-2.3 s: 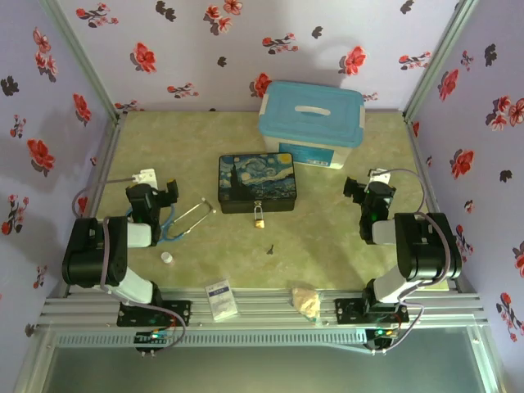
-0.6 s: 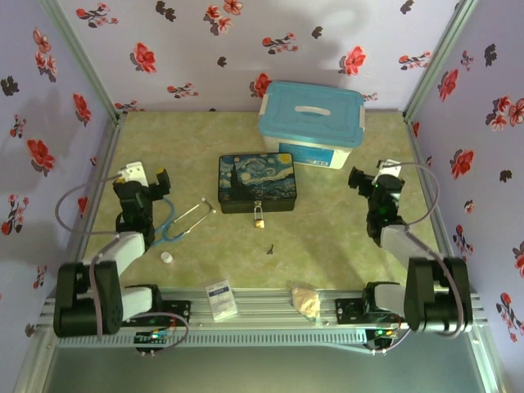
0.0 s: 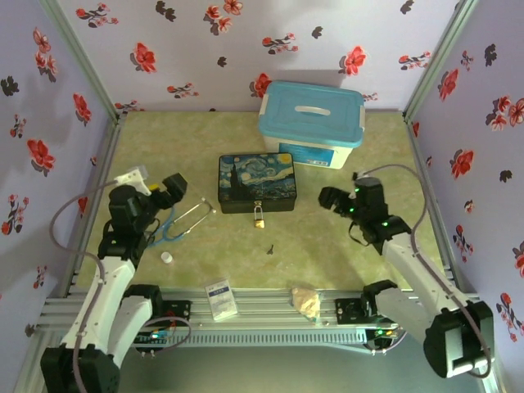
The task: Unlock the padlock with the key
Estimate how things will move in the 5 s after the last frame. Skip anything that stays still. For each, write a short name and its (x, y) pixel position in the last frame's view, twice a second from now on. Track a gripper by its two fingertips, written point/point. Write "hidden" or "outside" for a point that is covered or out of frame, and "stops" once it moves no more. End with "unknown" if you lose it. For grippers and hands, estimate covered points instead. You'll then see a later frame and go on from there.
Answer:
small metal key: (270, 250) (270, 250) hidden hidden hidden hidden hidden (278, 245) (273, 243) (270, 237) (266, 230)
robot's left gripper: (159, 185)/(181, 175) (207, 225)/(228, 218) (208, 228)/(230, 222) (207, 227)/(231, 222) (208, 226)/(231, 221) (211, 226)/(233, 220) (220, 229)/(239, 222) (241, 236)/(256, 230) (261, 233)/(269, 230) (276, 231)/(276, 231) (269, 219)/(269, 219)
robot's right gripper: (325, 193)/(348, 200) (278, 239)/(298, 238) (263, 247)/(275, 246) (266, 249)/(275, 248) (273, 251)/(281, 250) (276, 251)/(279, 251) (281, 251)/(281, 251) (281, 248)/(281, 248) (274, 244)/(274, 244) (274, 244)/(274, 244) (273, 235)/(289, 236)

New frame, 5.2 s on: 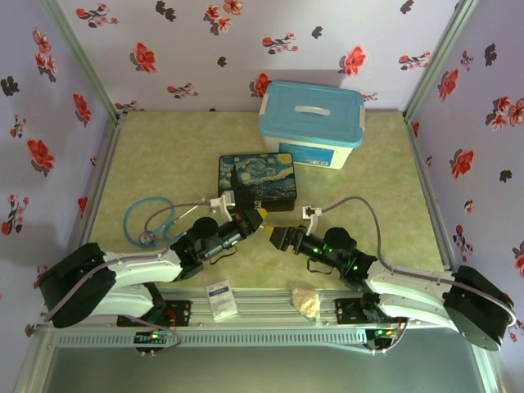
small metal key: (265, 228) (258, 219) (257, 216) (261, 214) (269, 213) hidden hidden hidden hidden hidden (281, 226)
robot's left gripper: (266, 211)/(266, 211) (261, 201)/(261, 201) (261, 202)/(261, 202) (252, 204)/(261, 199) (239, 210)/(262, 208) (247, 220)/(267, 222) (255, 221)/(268, 222) (259, 221)/(266, 222) (261, 223)/(268, 223) stops
robot's right gripper: (268, 228)/(279, 227) (260, 218)/(262, 217) (258, 216)/(258, 215) (260, 213)/(260, 213) (283, 212)/(283, 212) (300, 227)/(300, 227) (302, 230)/(302, 230) (301, 231)/(301, 231) (299, 232)/(299, 232) (292, 231)/(292, 231) (285, 229)/(285, 229)

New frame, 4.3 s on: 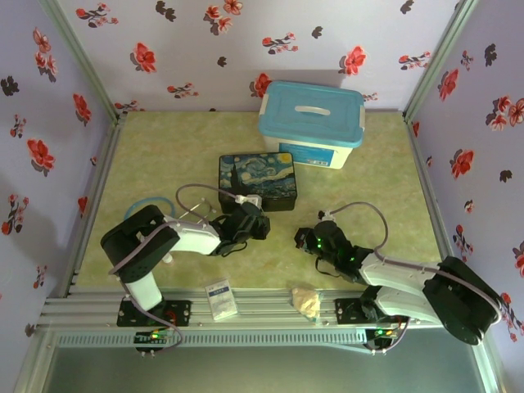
small metal key: hidden (284, 223) (275, 230) (271, 226) (270, 223) (269, 222) (271, 220) (272, 219) (274, 218) (276, 217) (279, 213)
brass padlock: hidden (260, 218) (260, 217) (260, 216) (260, 214) (260, 213) (261, 212) (262, 211) (264, 210) (267, 209) (270, 205)
robot's left gripper: (263, 222)/(267, 222) (263, 223)/(265, 222) (263, 221)/(265, 220) (262, 219)/(264, 218) (263, 217)/(264, 216) (263, 218)/(265, 216) (265, 215)/(266, 214) (267, 216)/(268, 215) (269, 215)/(271, 214) (273, 214)/(274, 213) (278, 209)/(278, 208)
robot's right gripper: (298, 232)/(298, 232) (286, 226)/(286, 226) (279, 232)/(279, 232) (272, 227)/(272, 227) (270, 225)/(271, 226) (271, 225)/(271, 225) (273, 220)/(273, 220) (273, 221)/(274, 221) (273, 219)/(273, 219) (276, 217)/(277, 217) (281, 212)/(281, 212)

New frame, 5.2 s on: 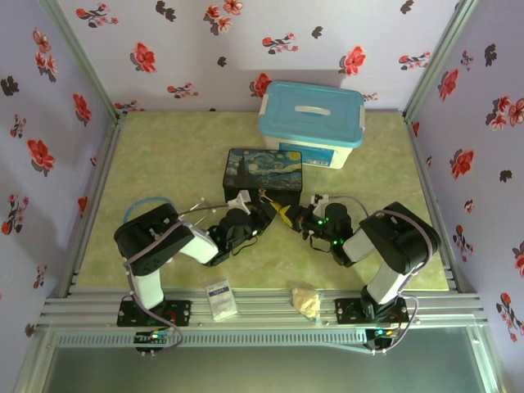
small metal key: (280, 211) (279, 213) (280, 215) (283, 219) (286, 224) hidden hidden hidden hidden (282, 229) (278, 229)
brass padlock: (271, 203) (270, 205) (271, 206) (274, 211) (277, 215) (278, 217) (278, 218) (276, 219) (275, 219) (274, 219) (269, 219)
Starry Night tin box: (263, 177) (263, 178) (264, 179) (266, 181) (268, 183) stops
robot's left gripper: (278, 209)/(279, 208) (275, 209)/(276, 208) (279, 214)/(280, 212) (281, 219)/(281, 218) (281, 223)/(282, 222) (285, 224)/(286, 223) (283, 225)/(284, 224) (281, 225)/(282, 224) (280, 225)/(281, 224) (280, 226)/(281, 225) (272, 226)/(273, 226)
robot's right gripper: (281, 211)/(281, 211) (278, 211)/(278, 211) (283, 215)/(285, 219) (299, 220)/(309, 221) (297, 233)/(306, 227) (291, 239)/(298, 232) (289, 234)/(295, 229) (285, 227)/(287, 224) (285, 227)/(285, 226) (282, 230)/(286, 228) (287, 221)/(301, 216)

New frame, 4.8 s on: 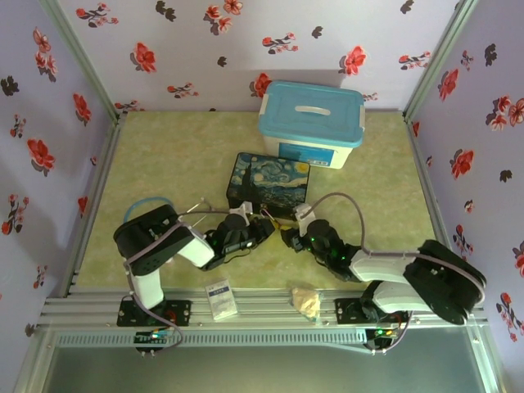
small metal key: (279, 228) (275, 230) (266, 232) hidden hidden hidden hidden hidden hidden (246, 236) (246, 236)
brass padlock: (271, 219) (267, 219) (258, 220) hidden hidden hidden hidden hidden hidden (246, 223) (246, 222)
Starry Night tin box: (269, 185) (267, 186) (254, 185) (253, 183) (250, 184) stops
robot's left gripper: (275, 226)/(276, 225) (271, 227)/(272, 226) (261, 227)/(262, 227) (254, 225)/(256, 225) (248, 228)/(250, 228) (244, 228)/(247, 228) (242, 228)/(246, 228) (242, 231)/(248, 232) (244, 232)/(251, 233) (227, 208)/(255, 208) (212, 222)/(235, 215)
robot's right gripper: (284, 226)/(295, 220) (297, 213)/(312, 213) (291, 208)/(306, 208) (292, 209)/(306, 209) (294, 211)/(306, 212) (293, 212)/(305, 213) (293, 213)/(305, 214) (293, 215)/(305, 216) (293, 215)/(305, 216) (279, 218)/(296, 218) (246, 221)/(260, 221)

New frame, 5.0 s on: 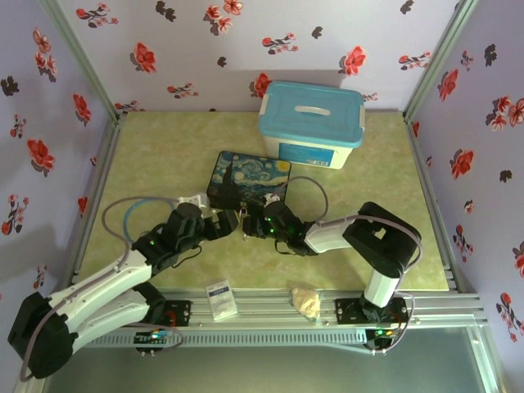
brass padlock: (246, 222) (246, 222) (246, 222) (249, 221) (252, 220) (256, 220) (259, 218) (261, 216) (263, 215) (267, 212) (279, 207)
Starry Night tin box: (249, 184) (249, 184) (249, 184) (251, 184) (254, 183) (257, 183) (259, 182) (263, 181) stops
robot's left gripper: (212, 223)/(235, 216) (208, 223)/(230, 215) (208, 224)/(230, 216) (206, 222)/(228, 213) (201, 195)/(227, 188) (208, 184)/(232, 183) (216, 181)/(234, 182) (217, 180)/(236, 180) (228, 176)/(239, 174) (227, 174)/(235, 174) (225, 173)/(234, 173)
robot's right gripper: (246, 221)/(260, 221) (244, 222)/(255, 221) (244, 225)/(255, 224) (245, 225)/(252, 225) (248, 225)/(254, 225) (255, 223)/(260, 225) (257, 219)/(261, 222) (259, 218)/(263, 221) (261, 216)/(264, 220) (261, 209)/(263, 213) (277, 203)/(279, 208)

